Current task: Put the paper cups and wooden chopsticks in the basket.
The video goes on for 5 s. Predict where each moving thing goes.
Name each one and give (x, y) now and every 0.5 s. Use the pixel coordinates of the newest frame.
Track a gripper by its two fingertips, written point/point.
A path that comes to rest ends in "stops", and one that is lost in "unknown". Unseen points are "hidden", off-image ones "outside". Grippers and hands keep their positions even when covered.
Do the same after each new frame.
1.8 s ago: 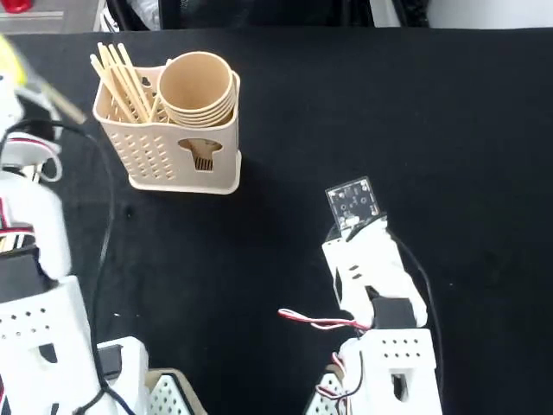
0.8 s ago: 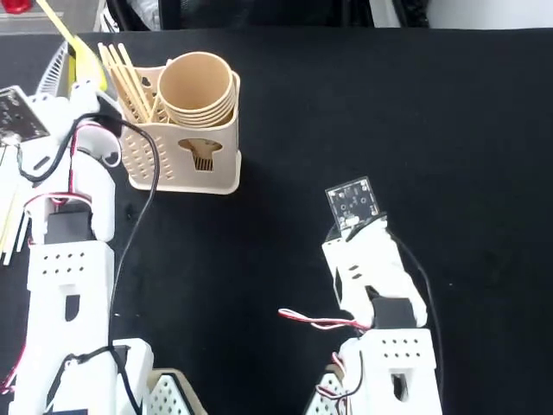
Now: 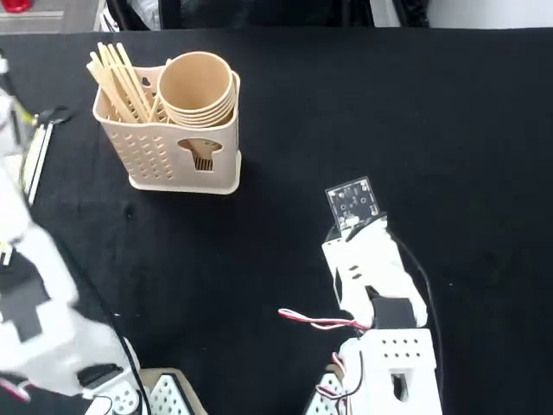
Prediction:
wooden chopstick: (17, 188) (17, 188) (17, 188) (24, 188) (40, 182) (12, 178) hidden hidden (15, 124) (65, 30) (91, 39)
wooden chopstick: (34, 188) (34, 188) (34, 188) (41, 190) (48, 192) stops
left gripper: (0, 130)/(26, 125) (7, 157)/(29, 151) (22, 162)/(42, 157) (31, 169)/(56, 169) (45, 168)/(57, 168) (9, 145)/(18, 143) outside outside (0, 64)/(0, 60) (31, 0)/(41, 0) (60, 0)/(67, 0)

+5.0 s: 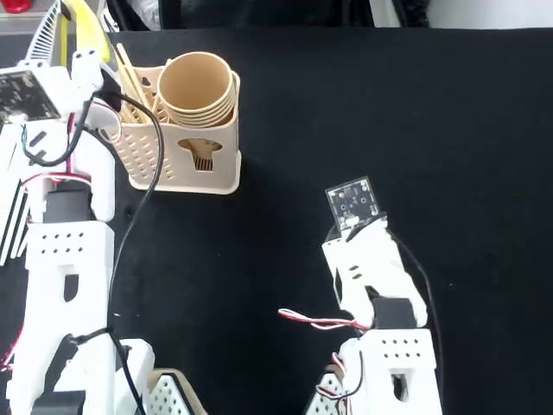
wooden chopstick: (91, 39) (101, 56) (116, 97) (120, 107) stops
wooden chopstick: (21, 197) (21, 197) (21, 197) (21, 197) (21, 197) (21, 197) (21, 197) hidden hidden hidden (38, 71)
wooden chopstick: (30, 192) (30, 192) (30, 192) (30, 192) (30, 192) (30, 192) (29, 212) (29, 219) (29, 226) stops
left gripper: (60, 0)/(67, 0) (81, 37)/(92, 34) (65, 61)/(93, 47) (41, 105)/(68, 94) (16, 154)/(36, 149) (22, 156)/(41, 154) (28, 175)/(36, 175) outside outside outside (2, 28)/(7, 26)

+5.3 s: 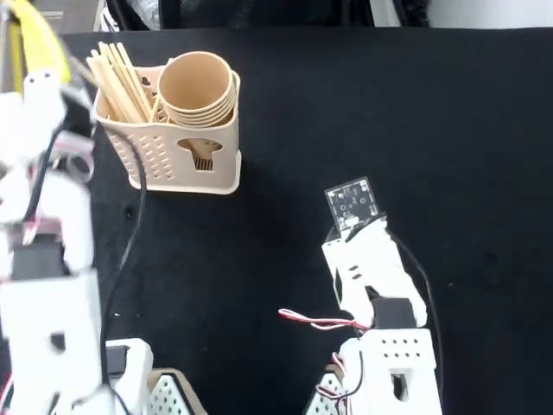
wooden chopstick: (57, 48) (87, 69) (112, 107) (117, 115) stops
wooden chopstick: (46, 192) (46, 192) (46, 192) (46, 192) (42, 193) (36, 194) (31, 194) (21, 197) (15, 199) stops
wooden chopstick: (29, 227) (29, 227) (29, 227) (29, 227) (27, 227) (26, 227) (24, 227) (15, 223) (9, 220) stops
left gripper: (5, 0)/(13, 0) (62, 42)/(71, 39) (42, 103)/(69, 90) (28, 162)/(55, 156) (25, 176)/(49, 174) (23, 179)/(45, 178) (22, 183)/(41, 182) (10, 210)/(33, 200) (3, 222)/(29, 207) (7, 202)/(32, 192) (10, 182)/(35, 176)

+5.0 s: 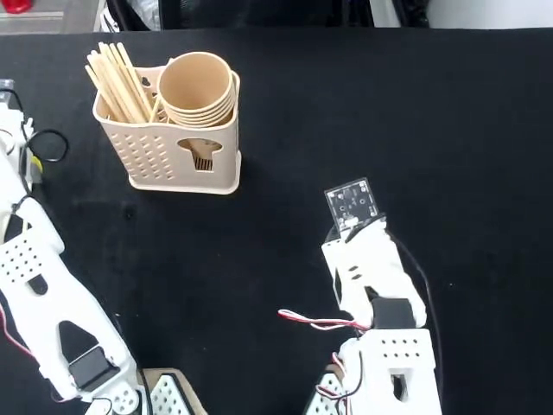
wooden chopstick: (15, 199) (15, 199) (19, 201) (25, 204) stops
wooden chopstick: (9, 216) (9, 216) (16, 216) (17, 214) (21, 205) (10, 186) (21, 182) (38, 183) (67, 128) (99, 59) (117, 89)
left gripper: (10, 182)/(35, 176) (9, 184)/(30, 180) (15, 186)/(29, 184) (22, 190)/(31, 190) (23, 178)/(31, 177) (4, 146)/(10, 144) (0, 115)/(3, 112) (0, 85)/(0, 81) (29, 53)/(33, 49) (66, 19)/(75, 16) (87, 43)/(103, 42)

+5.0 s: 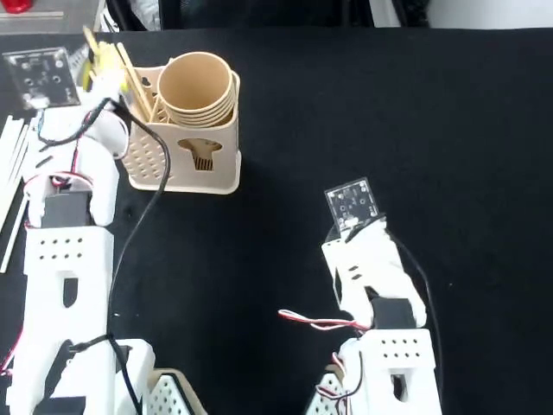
wooden chopstick: (117, 89) (120, 109) stops
wooden chopstick: (13, 184) (13, 184) (13, 184) (13, 184) (13, 184) (13, 184) (13, 184) (13, 184) (18, 190) (12, 191) (2, 190)
left gripper: (87, 43)/(103, 42) (78, 131)/(115, 126) (21, 229)/(50, 225) (17, 233)/(45, 231) (12, 203)/(36, 199) (7, 207)/(30, 201) (7, 182)/(26, 176) (12, 182)/(29, 178) (19, 182)/(29, 182) outside outside
right gripper: (334, 235)/(340, 232) (334, 235)/(340, 232) (334, 236)/(340, 233) (333, 238)/(340, 234) (329, 252)/(336, 249) stops

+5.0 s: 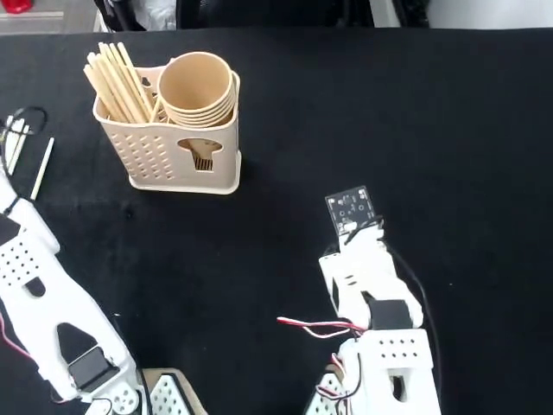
wooden chopstick: (2, 190) hidden (21, 138) hidden (54, 14) (71, 22) (87, 48) (112, 84) (124, 103) stops
left gripper: outside outside (7, 97)/(16, 93) (7, 33)/(9, 29) (35, 0)/(48, 0) (45, 1)/(54, 0) (53, 12)/(60, 7) (80, 38)/(102, 28) (36, 63)/(48, 51) (0, 106)/(3, 96) (0, 147)/(6, 140)

